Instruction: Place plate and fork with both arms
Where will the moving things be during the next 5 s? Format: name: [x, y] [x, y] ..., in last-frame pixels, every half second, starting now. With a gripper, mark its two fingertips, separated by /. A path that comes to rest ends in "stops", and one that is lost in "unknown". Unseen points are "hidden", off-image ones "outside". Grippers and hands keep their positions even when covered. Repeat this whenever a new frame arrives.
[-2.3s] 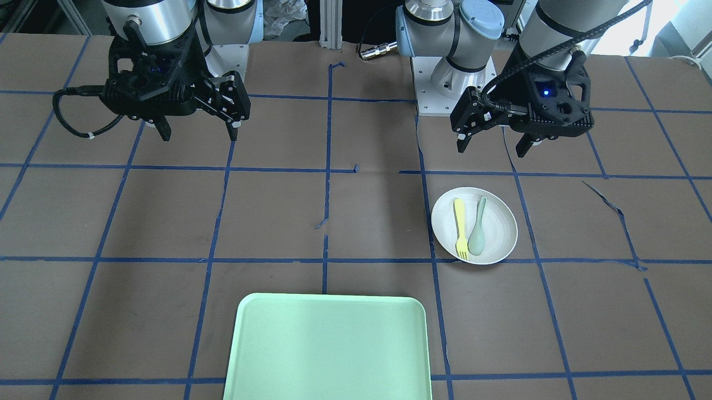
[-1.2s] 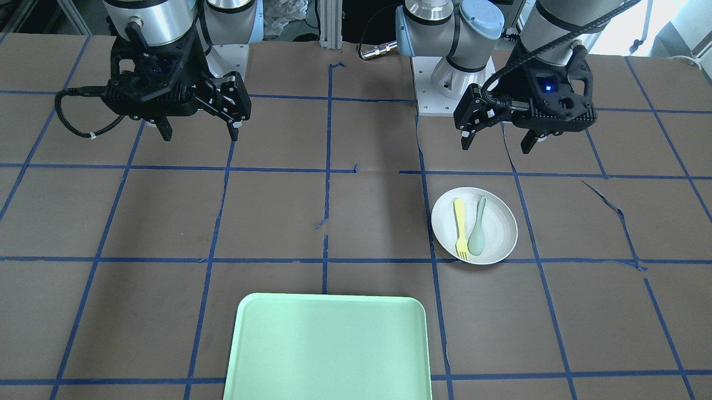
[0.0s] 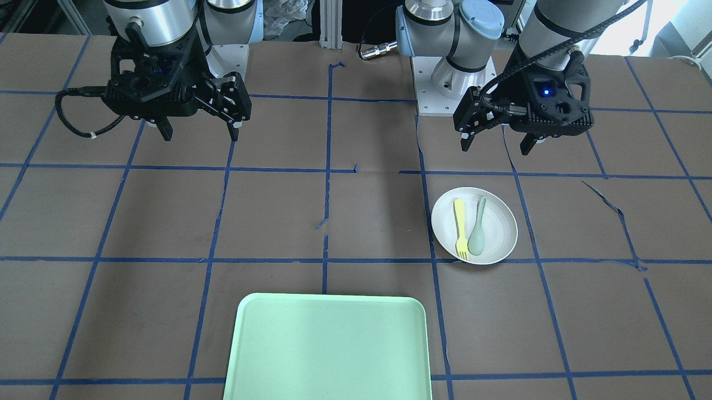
white round plate: [474, 226] [474, 226] [474, 226] [474, 226] [474, 226] [473, 226] [472, 226] [472, 231] [474, 237] [468, 252] [460, 269]
yellow plastic fork: [461, 228] [461, 228] [461, 228] [461, 228] [461, 228] [460, 228] [458, 230] [458, 234] [459, 241] [453, 255] [443, 273]
pale green spoon: [478, 227] [478, 227] [478, 227] [478, 227] [478, 227] [478, 227] [476, 228] [476, 232] [478, 237] [472, 252] [464, 269]
robot's left gripper: [519, 152]/[465, 149] [512, 175]/[465, 172] [532, 201]/[492, 203] [544, 218]/[508, 219] [526, 224]/[503, 224] [519, 225]/[505, 224] [509, 225]/[507, 225] [511, 225]/[509, 225] [511, 231]/[510, 231] [518, 241]/[517, 241] [506, 261]/[505, 260]

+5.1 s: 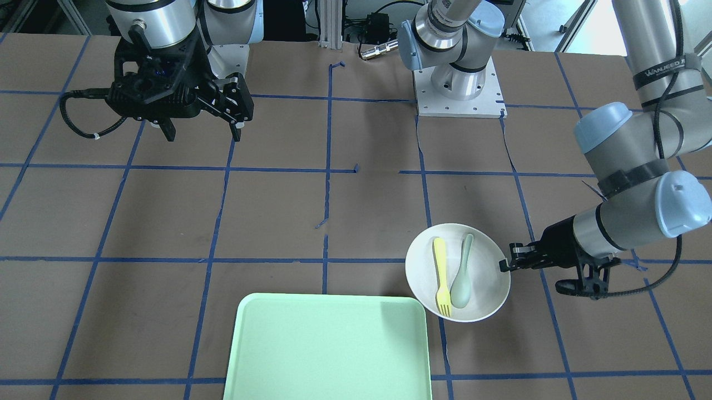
white round plate: [458, 272] [417, 309] [377, 346] [349, 364] [332, 364] [321, 365] stops
yellow plastic fork: [442, 276] [401, 313] [361, 351] [333, 369] [318, 370] [307, 371] stops
pale green spoon: [463, 272] [423, 310] [384, 347] [357, 365] [341, 365] [331, 366] stops
robot's left gripper: [502, 267]/[500, 267] [468, 308]/[466, 308] [426, 344]/[425, 345] [393, 358]/[392, 358] [378, 359]/[377, 359] [374, 360]/[372, 360] [370, 360]/[355, 360] [388, 356]/[357, 357] [440, 337]/[402, 340] [506, 262]/[458, 267] [517, 202]/[465, 206]

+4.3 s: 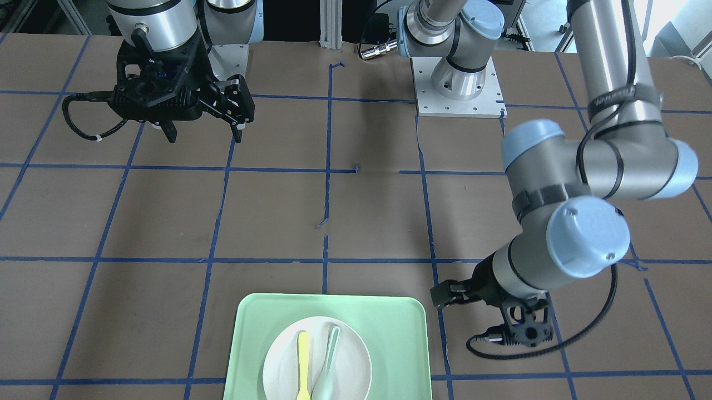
yellow plastic fork: [304, 371] [304, 371] [304, 371] [304, 371] [304, 371] [304, 371] [304, 371] [304, 371] [304, 371] [304, 371] [286, 369]
robot's left gripper: [482, 299]/[437, 304] [516, 223]/[466, 228] [514, 186]/[462, 189] [507, 172]/[457, 175] stops
robot's right gripper: [237, 139]/[178, 139] [239, 141]/[180, 140] [238, 147]/[180, 147] [244, 179]/[187, 177] [287, 271]/[234, 273] [321, 333]/[273, 340] [322, 348]/[282, 355] [316, 352]/[291, 357] [314, 350]/[293, 354] [311, 352]/[297, 354] [308, 350]/[297, 352]

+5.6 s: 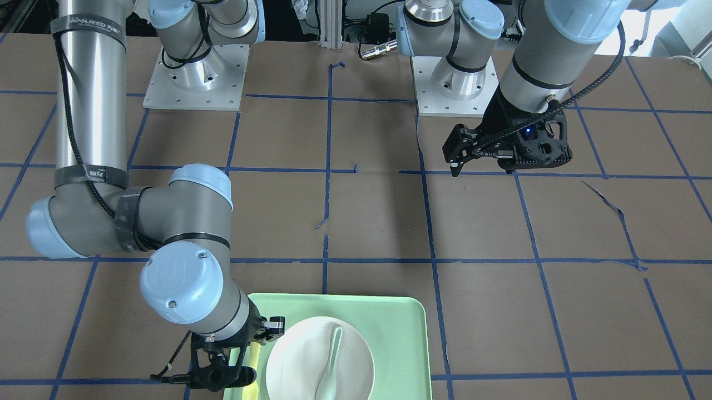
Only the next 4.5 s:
robot's left gripper: [503, 171]/[454, 174] [502, 172]/[454, 175] [502, 173]/[453, 176] [502, 172]/[454, 175] [502, 172]/[454, 175] [503, 171]/[454, 174] [504, 169]/[455, 172] [506, 160]/[457, 163] [505, 153]/[456, 156] [494, 147]/[444, 150]
robot's right gripper: [266, 339]/[255, 339] [258, 340]/[247, 341] [259, 337]/[248, 339] [262, 336]/[243, 339] [266, 330]/[220, 336] [214, 246]/[156, 250] [179, 169]/[114, 168] [177, 149]/[116, 143] [187, 144]/[129, 139] [219, 132]/[161, 130]

